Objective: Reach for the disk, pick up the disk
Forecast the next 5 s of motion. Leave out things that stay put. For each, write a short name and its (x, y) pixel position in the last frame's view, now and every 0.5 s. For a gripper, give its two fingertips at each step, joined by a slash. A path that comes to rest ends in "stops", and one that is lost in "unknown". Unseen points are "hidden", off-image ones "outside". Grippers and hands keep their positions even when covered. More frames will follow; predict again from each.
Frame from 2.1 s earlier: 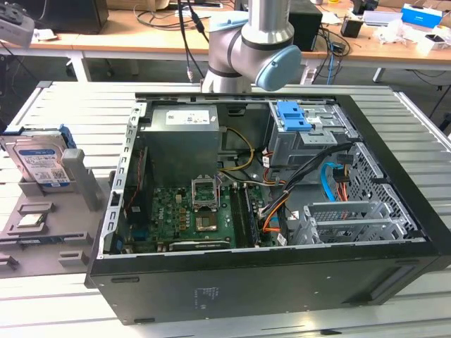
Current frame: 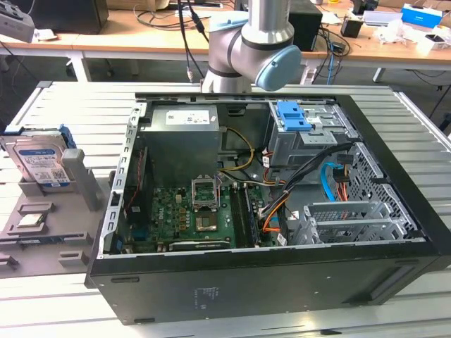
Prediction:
black two-finger gripper: (0, 134)/(2, 125) (0, 134)/(2, 125) (0, 134)/(2, 125) (0, 134)/(2, 124) (0, 134)/(3, 123) (0, 134)/(4, 120) (0, 133)/(6, 117) (0, 133)/(8, 115) (0, 132)/(10, 114) stops

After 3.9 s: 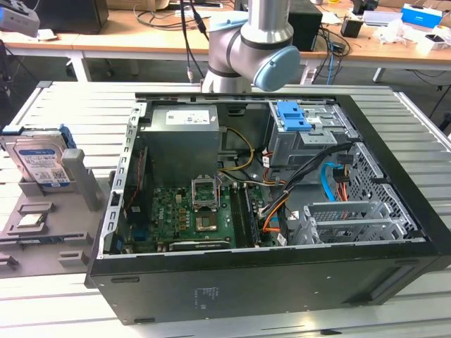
black two-finger gripper: (0, 132)/(10, 114) (0, 133)/(11, 114) (0, 133)/(13, 114) (1, 134)/(14, 115) (1, 134)/(14, 115) (1, 134)/(15, 115) (2, 136)/(16, 117) (3, 138)/(17, 119) (4, 140)/(19, 120) stops

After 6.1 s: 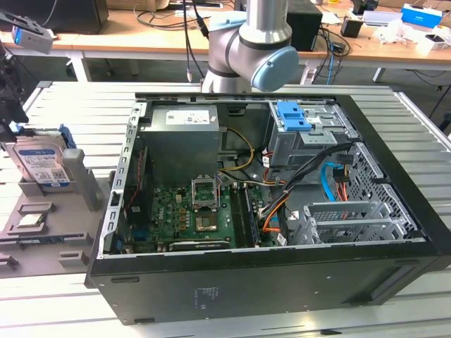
black two-finger gripper: (9, 141)/(23, 122) (12, 144)/(25, 126) (14, 148)/(27, 130) (17, 152)/(29, 134) (19, 155)/(30, 136) (20, 157)/(31, 138) (21, 159)/(32, 140) (22, 159)/(31, 143) stops

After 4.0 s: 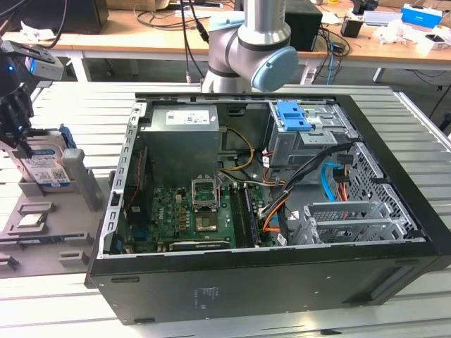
hard disk drive in blue caddy: (40, 159) (40, 159) (40, 158) (40, 158) (40, 157) (40, 155) (39, 153) (37, 148) (36, 144) (34, 139) (32, 133)
black two-finger gripper: (24, 157)/(30, 146) (24, 157)/(29, 145) (24, 156)/(29, 145) (23, 156)/(29, 145) (23, 155)/(29, 144) (21, 153)/(27, 142) (19, 149)/(26, 138) (16, 144)/(23, 133) (13, 139)/(20, 128) (10, 134)/(17, 123) (6, 128)/(13, 116)

